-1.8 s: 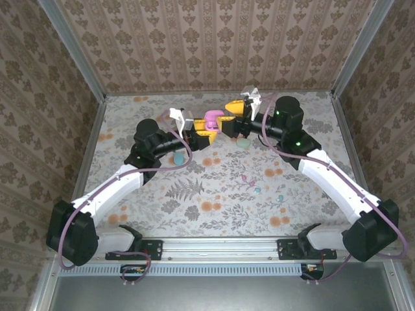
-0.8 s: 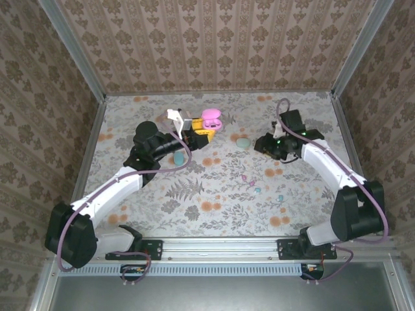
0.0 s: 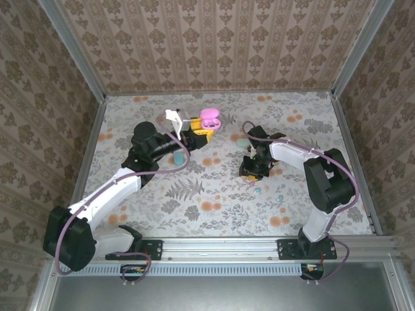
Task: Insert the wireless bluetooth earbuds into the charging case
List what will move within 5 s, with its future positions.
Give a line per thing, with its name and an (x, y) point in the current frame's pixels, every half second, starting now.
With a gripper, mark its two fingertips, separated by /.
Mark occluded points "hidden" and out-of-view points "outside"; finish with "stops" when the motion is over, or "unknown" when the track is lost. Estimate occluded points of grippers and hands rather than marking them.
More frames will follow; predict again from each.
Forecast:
pink earbud: (244, 178) hidden hidden (242, 176) (241, 174) (241, 173) (241, 172) (241, 172) (241, 172) (240, 170) (224, 139)
robot's right gripper: (242, 177)/(249, 179) (236, 178)/(243, 180) (236, 180)/(243, 182) (236, 178)/(243, 179) (236, 174)/(244, 175) (238, 172)/(245, 173) (236, 171)/(243, 171) (237, 170)/(243, 170) (239, 170)/(243, 170) (236, 168)/(240, 169) (222, 136)/(224, 137)

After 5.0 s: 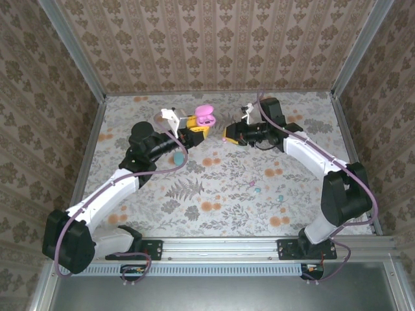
pink charging case: (205, 116) (204, 117) (205, 119) (206, 120) (207, 122) stops
pink earbud: (224, 139) (221, 132) (221, 127) (221, 122) (219, 122) (216, 124) (215, 126) stops
robot's left gripper: (203, 121)/(207, 127) (201, 122)/(206, 127) (201, 122)/(205, 128) (203, 125)/(207, 130) (205, 128)/(209, 133) stops
robot's right gripper: (222, 136)/(224, 138) (220, 127)/(220, 129) (221, 125)/(222, 128) (220, 114)/(221, 116) (218, 115)/(219, 116) (215, 119)/(216, 121) (213, 122)/(214, 123) (213, 121)/(214, 122) (212, 122)/(214, 123) (212, 123)/(214, 123) (211, 119)/(213, 120)

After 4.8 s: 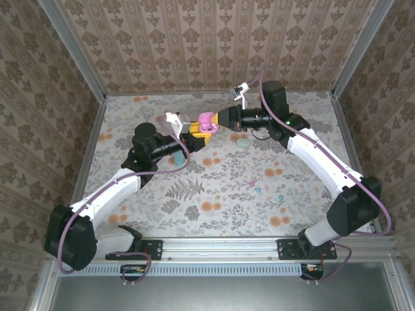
pink earbud: (252, 184) (252, 184) (252, 184) (252, 184) (252, 184) (251, 183) (248, 181) (246, 179) (244, 176) (241, 176) (237, 177)
robot's right gripper: (212, 120)/(213, 121) (212, 121)/(214, 122) (212, 122)/(216, 123) (215, 120)/(219, 122) (240, 127)/(246, 130) (248, 176)/(257, 179) (249, 183)/(257, 185) (239, 178)/(247, 179) (237, 171)/(245, 172) (240, 173)/(248, 174) (235, 179)/(243, 180)

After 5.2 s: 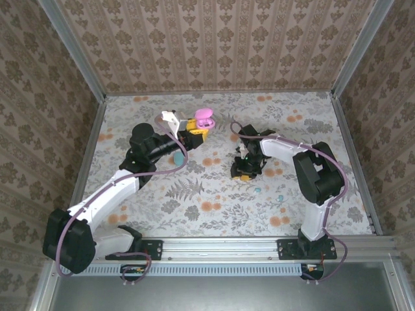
pink earbud: (236, 177) (233, 177) (233, 177) (233, 177) (234, 177) (234, 177) (234, 177) (234, 175) (232, 160) (227, 139) (214, 123)
robot's right gripper: (234, 178)/(242, 179) (234, 173)/(241, 174) (231, 173)/(238, 174) (230, 174)/(237, 175) (231, 175)/(237, 176) (232, 176)/(237, 176) (232, 176)/(237, 177) (232, 176)/(237, 176) (228, 159)/(232, 160) (225, 135)/(228, 136) (213, 119)/(216, 120)

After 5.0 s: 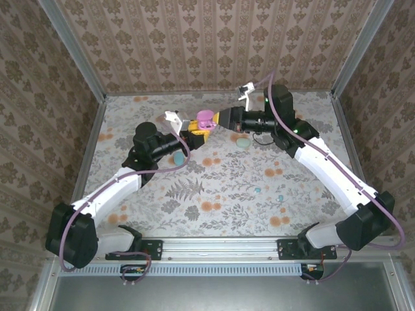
pink charging case: (206, 121) (207, 122) (208, 122) (208, 122) (208, 122) (208, 122) (208, 122) (207, 122) (208, 122) (212, 124) (216, 127)
pink earbud: (211, 124) hidden hidden hidden hidden hidden hidden hidden hidden (216, 128) (221, 131)
pink earbud: (214, 123) (204, 124) (204, 126) (204, 127) (204, 127) (204, 127) (204, 127) (204, 126) (205, 127) (209, 129) (213, 132)
robot's left gripper: (204, 126)/(208, 131) (205, 127)/(209, 132) (206, 127)/(209, 132) (205, 127)/(209, 132) (205, 127)/(209, 133) (205, 127)/(209, 132) (205, 127)/(209, 132) (205, 126)/(209, 132) (205, 126)/(209, 131) (210, 131)/(214, 137) (215, 132)/(218, 138)
robot's right gripper: (213, 119)/(215, 120) (202, 119)/(205, 120) (202, 121)/(204, 121) (201, 122)/(204, 122) (201, 122)/(205, 123) (200, 122)/(205, 122) (200, 121)/(205, 121) (202, 118)/(207, 118) (208, 118)/(213, 119) (237, 109)/(243, 112) (232, 106)/(239, 110)

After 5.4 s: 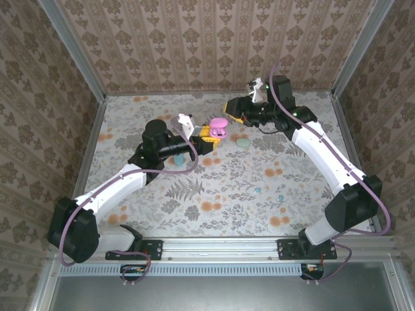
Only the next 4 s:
pink charging case: (219, 128) (217, 128) (216, 126) (214, 123) (213, 122) (220, 126) (225, 144) (227, 153) (230, 154)
robot's left gripper: (216, 133)/(219, 139) (215, 130)/(218, 136) (212, 126)/(216, 132) (212, 124)/(216, 130) (211, 123)/(215, 130) (201, 117)/(213, 131) (186, 115)/(200, 127) (181, 123)/(195, 130) (174, 135)/(189, 137)
robot's right gripper: (224, 110)/(230, 115) (216, 118)/(222, 122) (218, 122)/(222, 128) (215, 120)/(218, 126) (215, 121)/(216, 124) (223, 120)/(225, 123) (227, 145)/(230, 148) (228, 150)/(232, 153) (230, 151)/(236, 156)

